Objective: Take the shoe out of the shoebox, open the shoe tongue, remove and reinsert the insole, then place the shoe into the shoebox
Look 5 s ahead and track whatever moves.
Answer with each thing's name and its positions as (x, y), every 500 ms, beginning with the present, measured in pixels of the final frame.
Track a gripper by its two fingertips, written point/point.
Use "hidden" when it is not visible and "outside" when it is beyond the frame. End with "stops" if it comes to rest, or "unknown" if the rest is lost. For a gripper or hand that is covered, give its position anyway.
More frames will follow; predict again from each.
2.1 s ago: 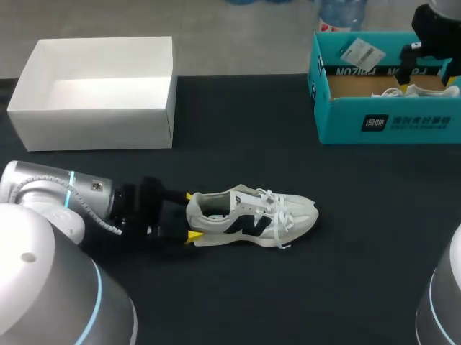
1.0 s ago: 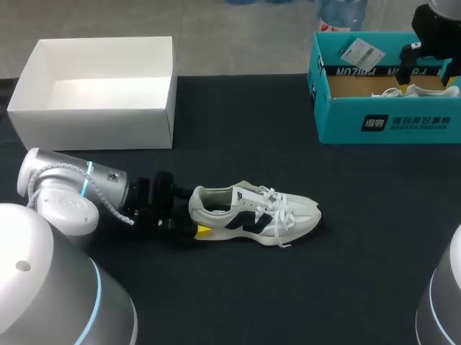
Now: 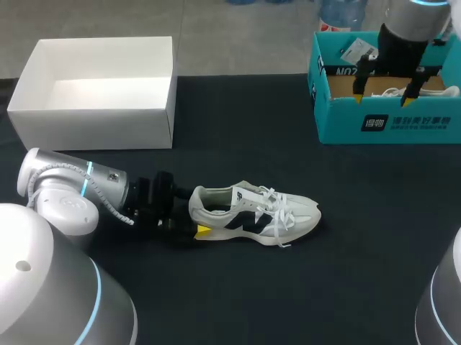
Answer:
robot's right gripper: (360, 102)/(399, 105) (309, 124)/(347, 128) (284, 138)/(322, 142) (284, 139)/(322, 143) (259, 156)/(299, 159) (233, 177)/(274, 183) (226, 192)/(265, 196) (229, 202)/(260, 203) (247, 199)/(256, 199) (261, 196)/(262, 196) (294, 205)/(295, 205)

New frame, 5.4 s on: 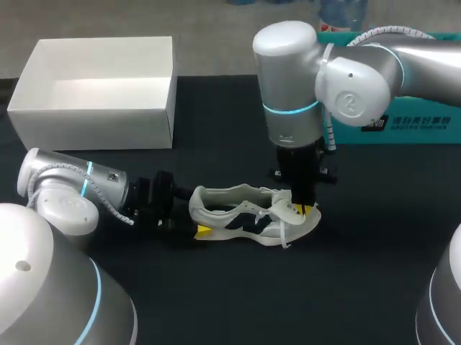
robot's right gripper: (305, 214)/(306, 214) (299, 214)/(310, 216) (266, 184)/(304, 186) (238, 171)/(276, 159) (231, 174)/(261, 151) (228, 171)/(252, 143) (229, 181)/(236, 147) (224, 184)/(229, 160) (226, 179)/(226, 179) (234, 192)/(234, 192) (240, 201)/(240, 201)

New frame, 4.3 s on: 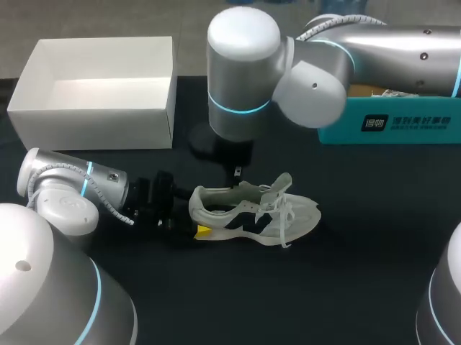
black insole with white logo: (254, 219) (254, 219) (254, 219) (254, 219) (254, 219) (254, 220) (254, 221) (253, 218) (252, 214) (252, 210) (252, 207)
robot's right gripper: (232, 185)/(232, 185) (237, 197)/(237, 197) (239, 211)/(239, 211) (242, 207)/(243, 204) (242, 215)/(243, 204) (241, 219)/(243, 212) (242, 216)/(242, 216) (237, 206)/(237, 206) (244, 203)/(244, 203) (243, 192)/(243, 192) (248, 192)/(248, 192)

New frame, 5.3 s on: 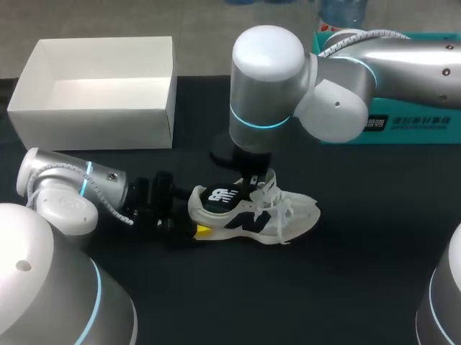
black insole with white logo: (253, 207) (253, 206) (251, 206) (251, 206) (251, 206) (251, 207) (251, 207) (244, 201) (237, 197) stops
robot's right gripper: (249, 191)/(249, 191) (251, 191)/(251, 191) (237, 186)/(237, 184) (233, 191)/(234, 177) (227, 189)/(226, 176) (224, 195)/(222, 184) (218, 189)/(218, 189) (215, 176)/(215, 176) (210, 173)/(208, 168) (218, 191)/(216, 182) (223, 190)/(222, 188)

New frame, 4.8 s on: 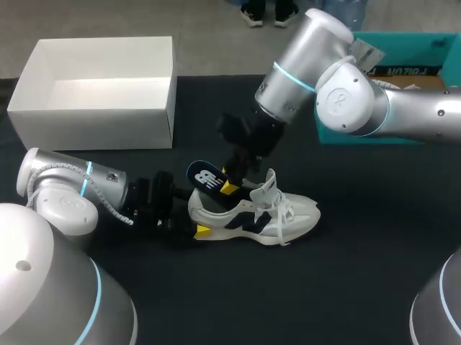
black insole with white logo: (238, 198) (230, 192) (218, 180) (217, 177) (217, 177) (217, 177) (219, 146) (219, 122) (220, 110) (231, 107) (250, 108)
robot's right gripper: (224, 193)/(221, 186) (218, 182)/(218, 181) (205, 163)/(205, 162) (203, 159)/(203, 158) (203, 159)/(203, 158) (203, 159)/(203, 158) (201, 135)/(201, 134) (206, 94)/(206, 94) (207, 94)/(207, 93) (222, 81)/(222, 80) (245, 82)/(245, 82)

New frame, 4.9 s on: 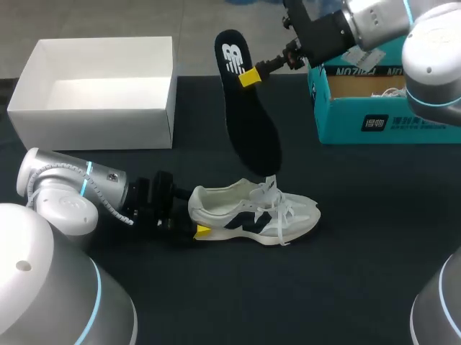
black insole with white logo: (248, 107) (257, 110) (278, 109) (299, 108) stops
robot's left gripper: (208, 206)/(209, 231) (208, 206)/(209, 231) (208, 206)/(209, 231) (208, 206)/(209, 231) (208, 206)/(209, 231) (208, 206)/(209, 231) (208, 206)/(209, 231) (208, 206)/(209, 233) (201, 201)/(201, 227) (198, 199)/(197, 226) (188, 195)/(187, 222)
robot's right gripper: (241, 81)/(241, 81) (250, 84)/(250, 83) (272, 71)/(272, 71) (303, 80)/(303, 80) (302, 77)/(302, 77) stops

